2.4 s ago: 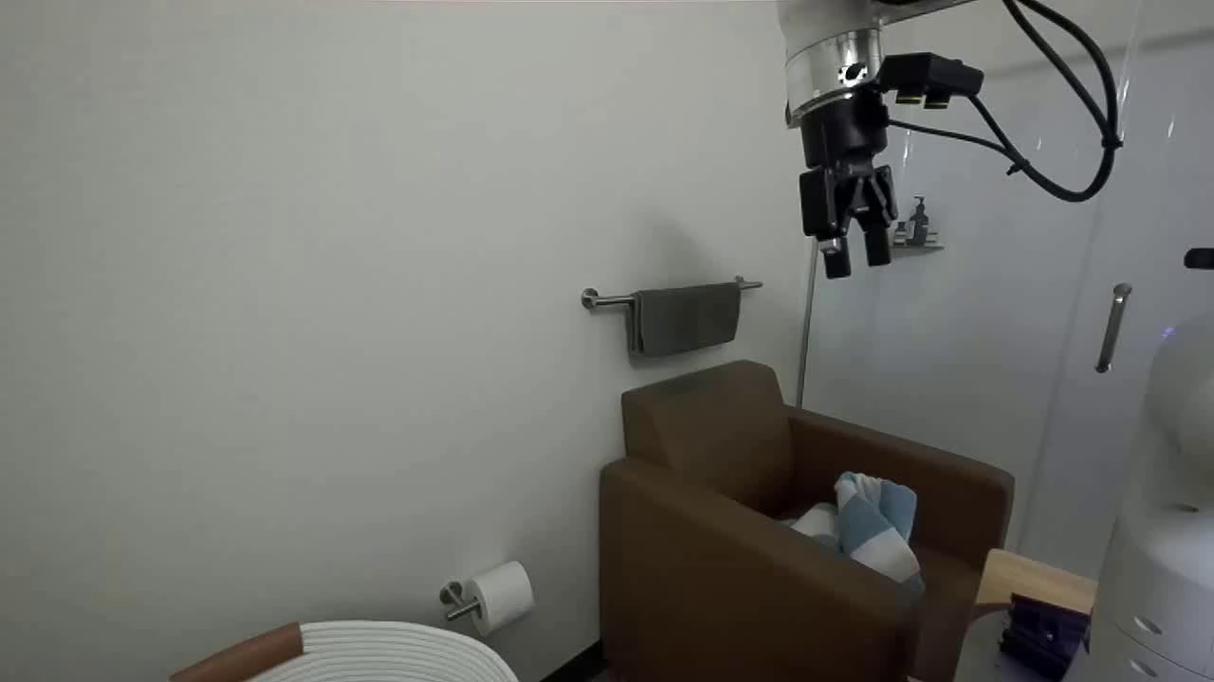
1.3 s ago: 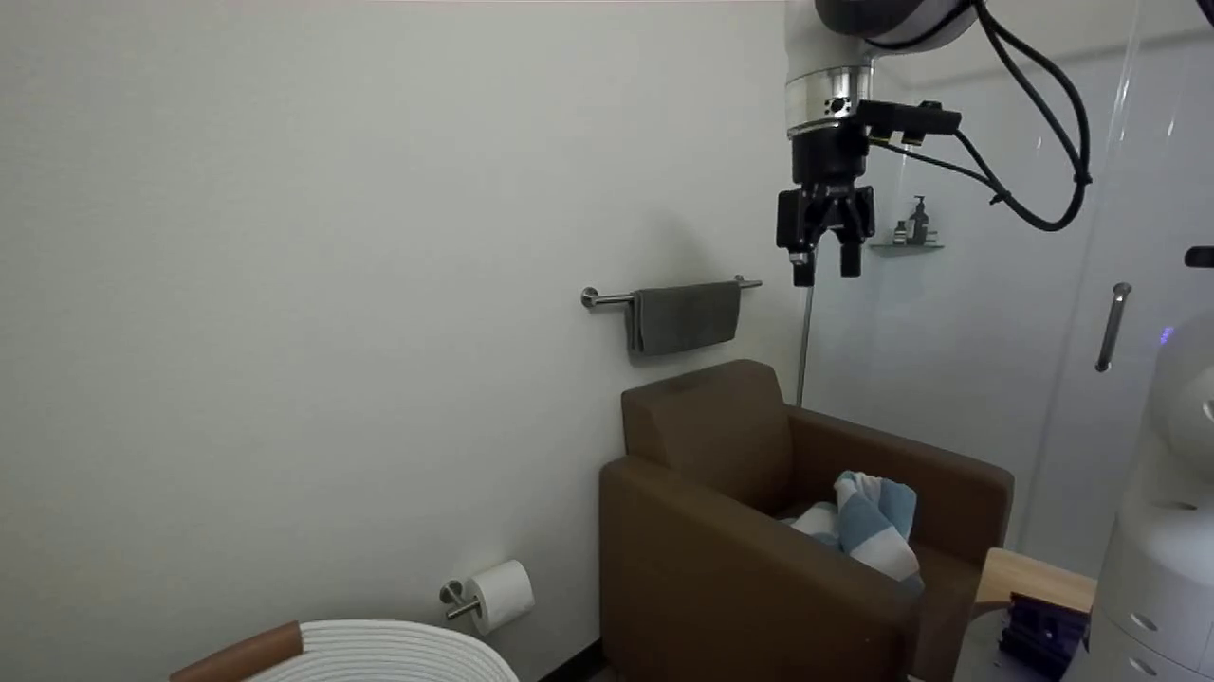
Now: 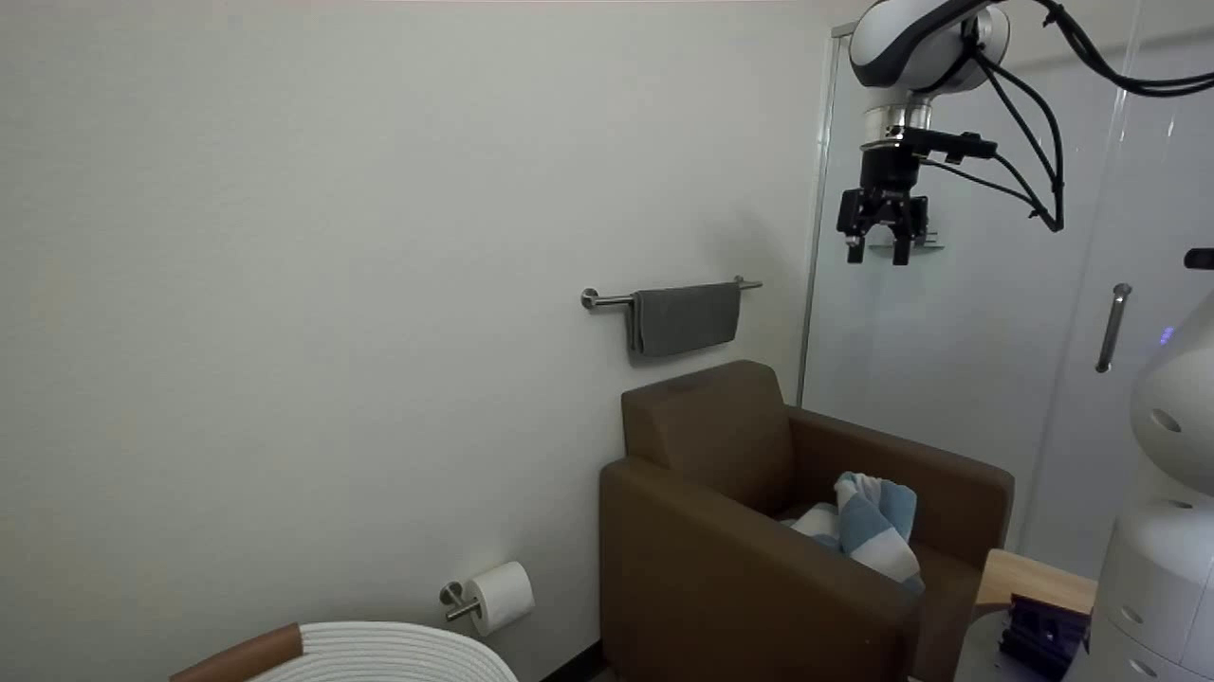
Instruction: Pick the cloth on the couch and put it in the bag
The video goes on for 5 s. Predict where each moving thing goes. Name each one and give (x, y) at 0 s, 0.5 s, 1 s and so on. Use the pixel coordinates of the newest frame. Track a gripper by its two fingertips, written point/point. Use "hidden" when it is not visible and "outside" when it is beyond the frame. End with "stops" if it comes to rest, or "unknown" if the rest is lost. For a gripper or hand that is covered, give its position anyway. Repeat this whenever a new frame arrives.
gripper: (900, 265)/(857, 264) (853, 269)/(812, 265) (867, 278)/(830, 275) (878, 290)/(842, 285) (857, 315)/(822, 312) (851, 396)/(816, 396) (884, 424)/(847, 422) (884, 417)/(847, 414) (856, 467)/(821, 462) (843, 495)/(805, 490) (862, 482)/(821, 478)

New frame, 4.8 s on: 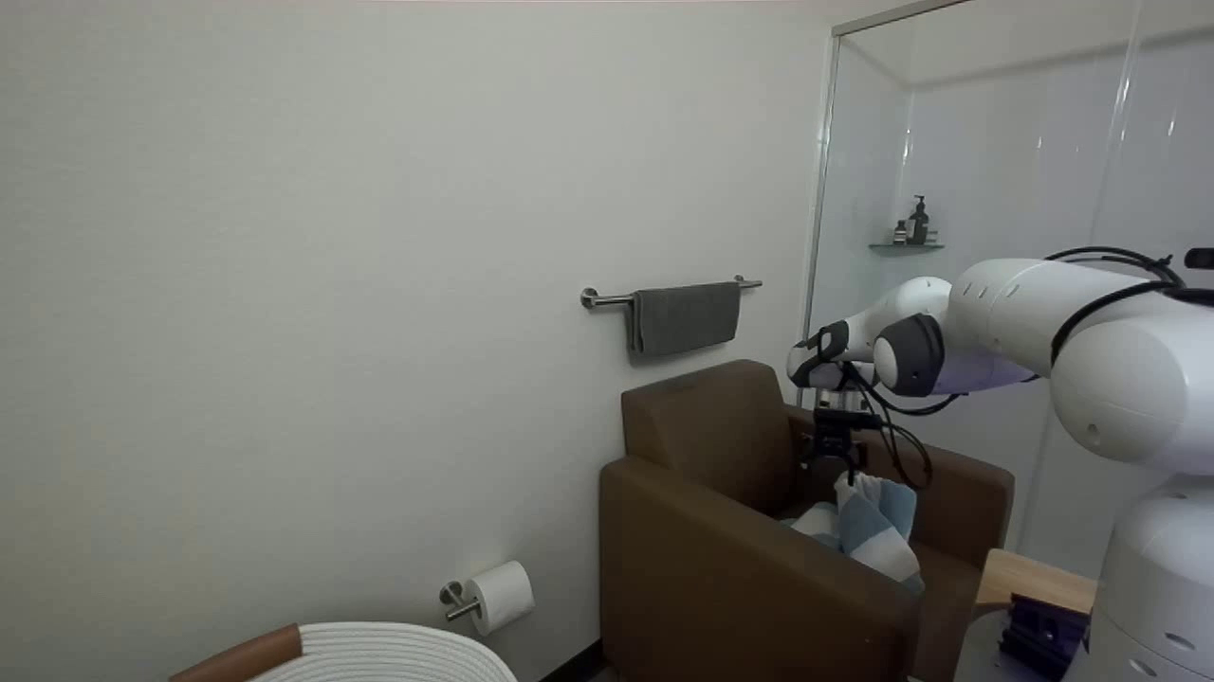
gripper: (850, 485)/(810, 480) (885, 484)/(843, 480) (898, 498)/(854, 494) (893, 504)/(849, 500) (871, 507)/(830, 499) (867, 521)/(828, 511) (863, 525)/(842, 521) (858, 528)/(851, 526) (868, 531)/(851, 528) (870, 538)/(855, 536) (864, 539)/(857, 538)

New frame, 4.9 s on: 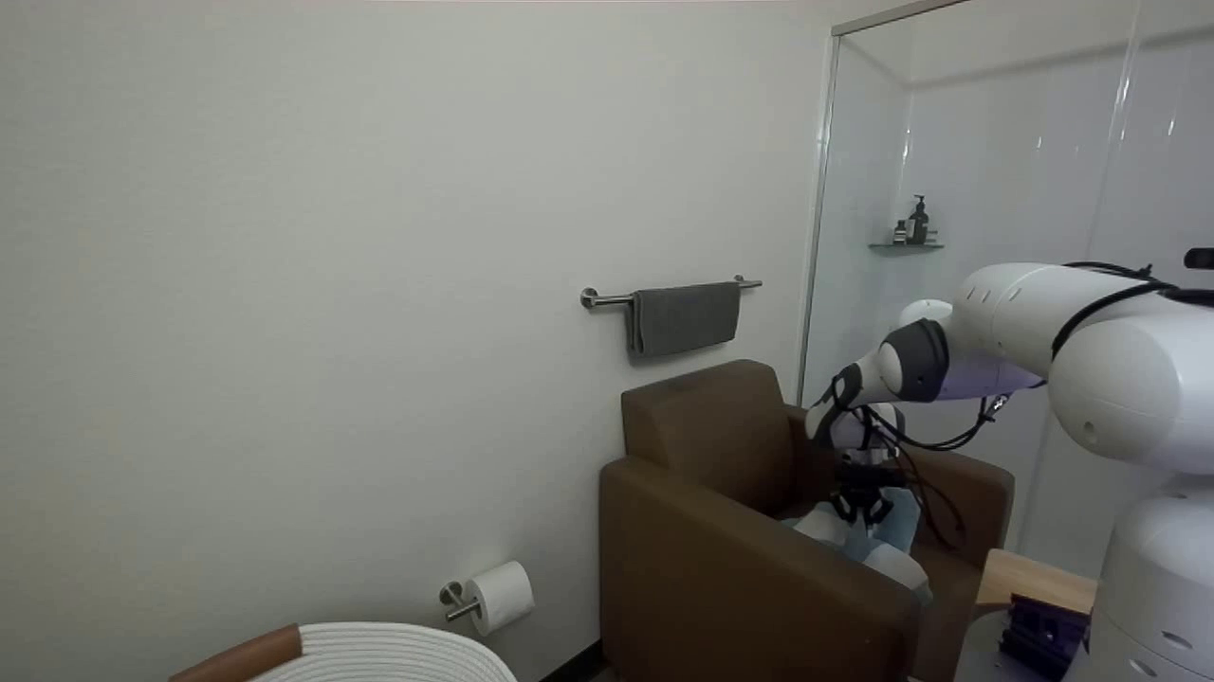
blue and white striped towel: (861, 544) (861, 543) (856, 527) (839, 510) (823, 493) (818, 488) (765, 445) (747, 418) (740, 397) (711, 368) (643, 326)
gripper: (865, 539)/(858, 538) (863, 539)/(855, 539) (840, 493)/(833, 493) (814, 439)/(807, 437) (809, 429)/(802, 427) (804, 422)/(797, 420) (753, 353)/(746, 351) (729, 277)/(723, 275) (734, 263)/(728, 261) (703, 245)/(697, 243) (653, 180)/(645, 178)

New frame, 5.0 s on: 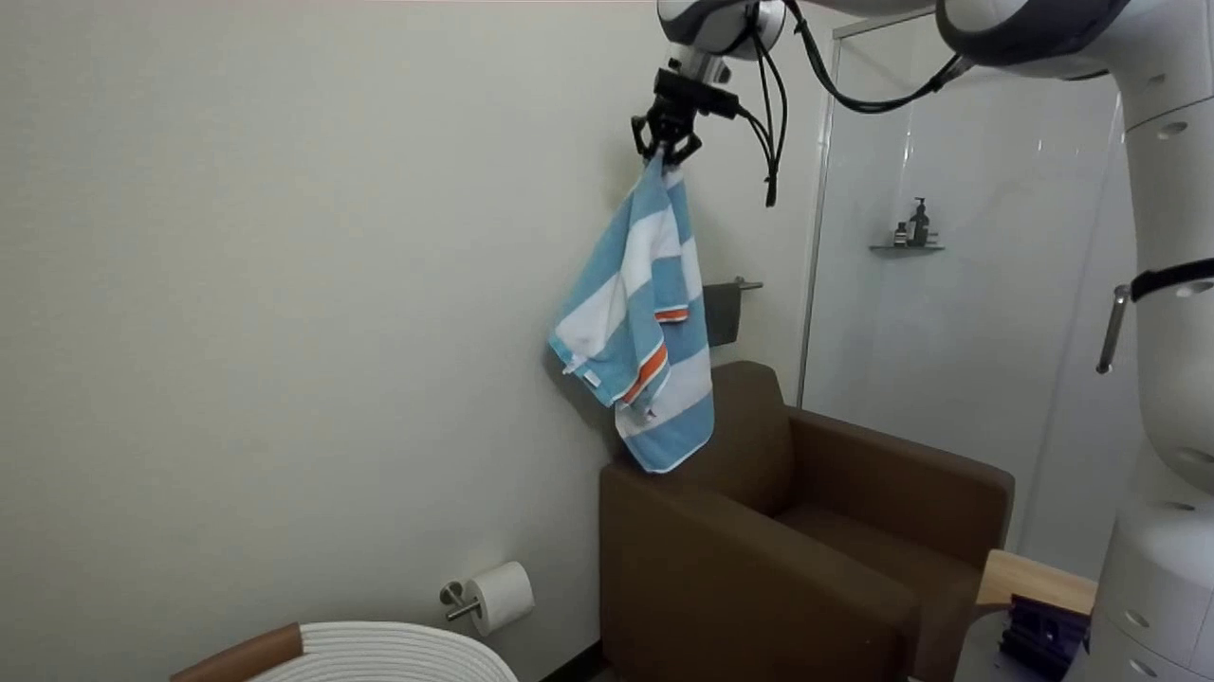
blue and white striped towel: (643, 326) (621, 290) (607, 298) (570, 321) (442, 368) (408, 318) (399, 334) (293, 389) (183, 450) (171, 497) (169, 567)
gripper: (653, 180)/(645, 178) (621, 106)/(613, 104) (619, 122)/(610, 120) (555, 140)/(547, 138) (464, 108)/(453, 104) (397, 38)/(387, 31) (393, 46)/(384, 40) (259, 86)/(247, 80) outside (44, 141)/(27, 134) (108, 331)/(97, 332)

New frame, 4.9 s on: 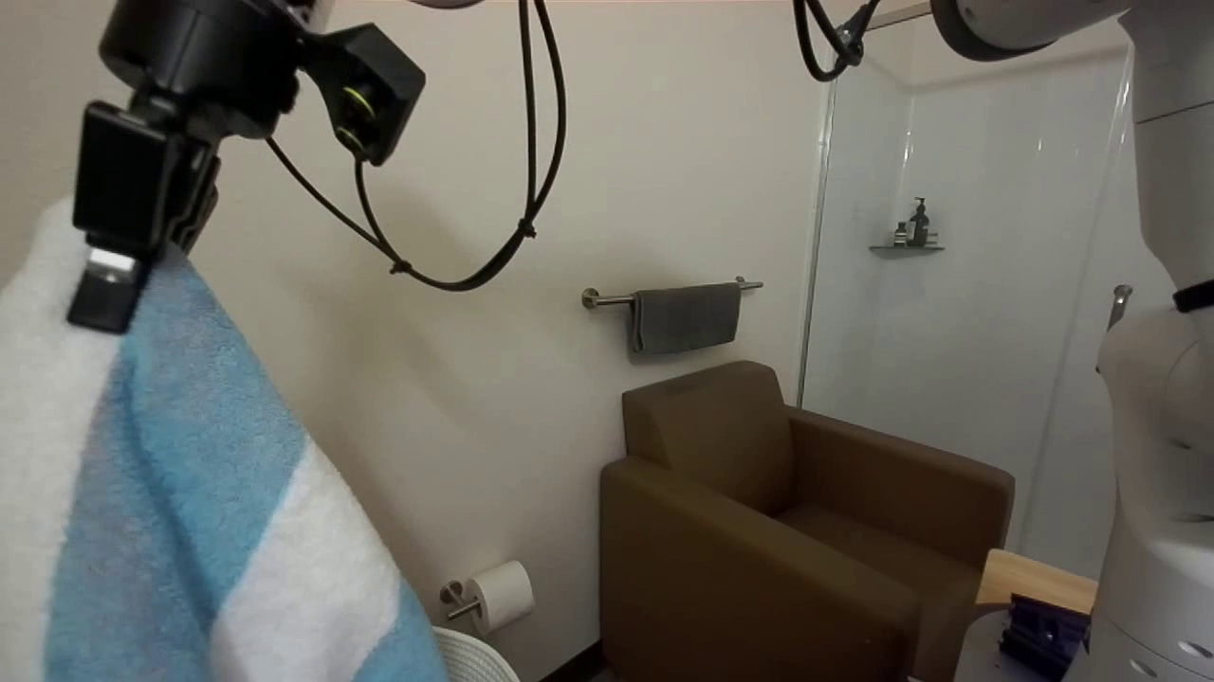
blue and white striped towel: (171, 568) (164, 565) (168, 601) (188, 628) (253, 643) (298, 663) (314, 675) (315, 672) (319, 668) stops
gripper: (112, 327)/(102, 328) (101, 320)/(90, 320) (116, 411)/(105, 415) (177, 508)/(167, 518) (292, 570)/(283, 580) (357, 671)/outside outside outside (367, 592)/(301, 664) (364, 477)/(292, 528) (440, 394)/(374, 423)

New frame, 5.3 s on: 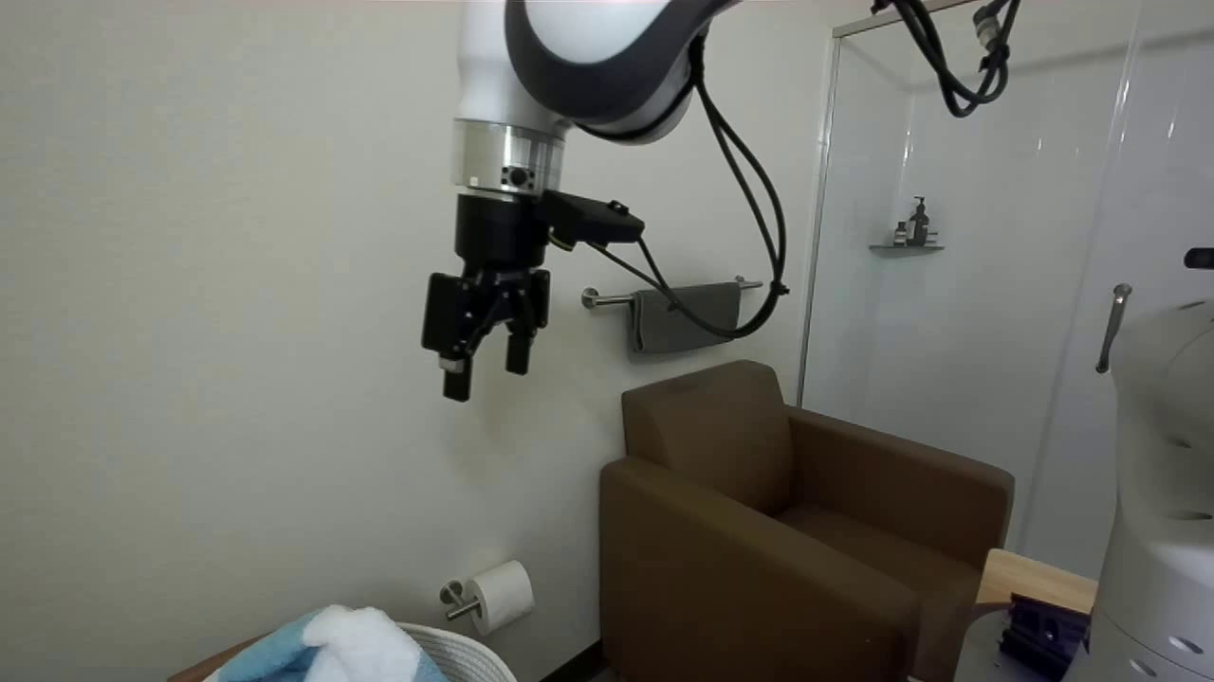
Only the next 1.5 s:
gripper: (512, 374)/(456, 399) (533, 371)/(479, 395) (543, 368)/(488, 390) (597, 356)/(541, 377)

